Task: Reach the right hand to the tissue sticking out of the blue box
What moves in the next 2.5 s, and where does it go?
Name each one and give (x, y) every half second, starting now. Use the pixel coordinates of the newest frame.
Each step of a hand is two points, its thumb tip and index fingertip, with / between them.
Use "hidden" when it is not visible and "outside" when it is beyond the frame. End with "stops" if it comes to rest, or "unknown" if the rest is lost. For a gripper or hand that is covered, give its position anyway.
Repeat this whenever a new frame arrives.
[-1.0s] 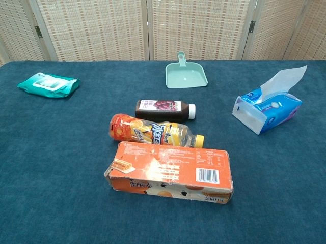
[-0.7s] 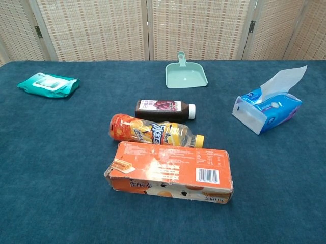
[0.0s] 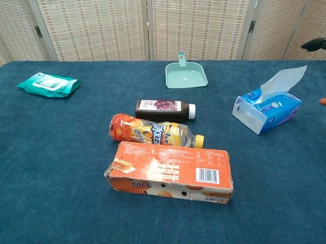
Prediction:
white tissue sheet: (281, 84) (281, 84) (280, 87) (284, 75) (284, 62) (315, 133)
right robot hand: (320, 102)/(302, 47) (275, 98)/(264, 70) (277, 85)/(283, 82) (282, 75)/(289, 72) outside outside

